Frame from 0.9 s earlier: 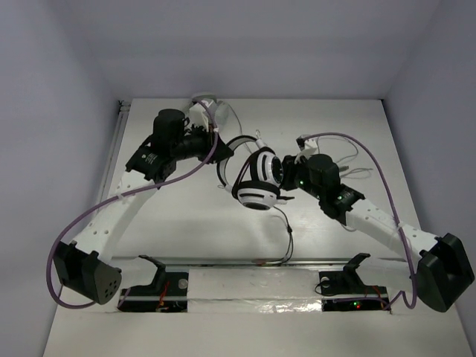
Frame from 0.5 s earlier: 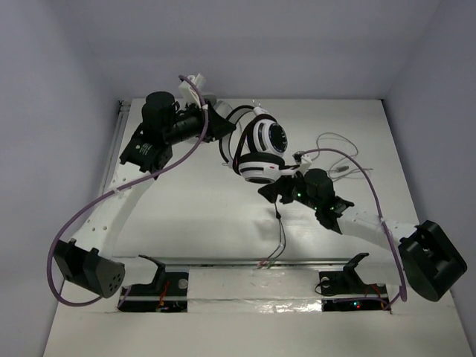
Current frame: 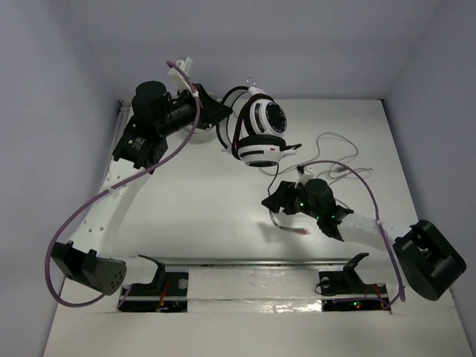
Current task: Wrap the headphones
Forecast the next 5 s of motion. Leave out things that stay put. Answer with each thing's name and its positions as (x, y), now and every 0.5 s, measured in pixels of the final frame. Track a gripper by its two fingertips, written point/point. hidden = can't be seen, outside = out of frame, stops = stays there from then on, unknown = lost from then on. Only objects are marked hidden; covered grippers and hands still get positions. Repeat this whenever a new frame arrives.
black and white headphones: (253, 127) (251, 121) (237, 122) (238, 140) (254, 179) (261, 204) (256, 204) (253, 203) (252, 202) (253, 205) (257, 201)
robot's left gripper: (230, 108)/(232, 108) (226, 105)/(228, 105) (212, 114)/(214, 113) (196, 136)/(199, 135) (218, 167)/(221, 167) (231, 187)/(234, 188) (234, 187)/(236, 188) (232, 181)/(234, 182) (231, 170)/(234, 171) (224, 174)/(226, 174) (233, 194)/(236, 194)
robot's right gripper: (261, 202)/(273, 202) (262, 209)/(270, 210) (254, 230)/(254, 230) (236, 240)/(236, 240) (260, 201)/(261, 200) (281, 178)/(282, 178) (285, 178)/(285, 178) (276, 186)/(284, 184) (274, 193)/(290, 189) (297, 196)/(310, 195) (295, 191)/(309, 190)

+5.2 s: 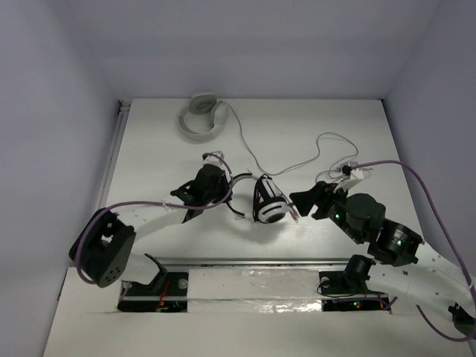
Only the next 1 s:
black and white headphones: (260, 199) (249, 194) (247, 193)
robot's left gripper: (229, 191)/(231, 191) (209, 188)/(223, 185) (177, 154)/(204, 145)
robot's right gripper: (291, 192)/(305, 191) (287, 191)/(304, 190) (319, 173)/(338, 175)

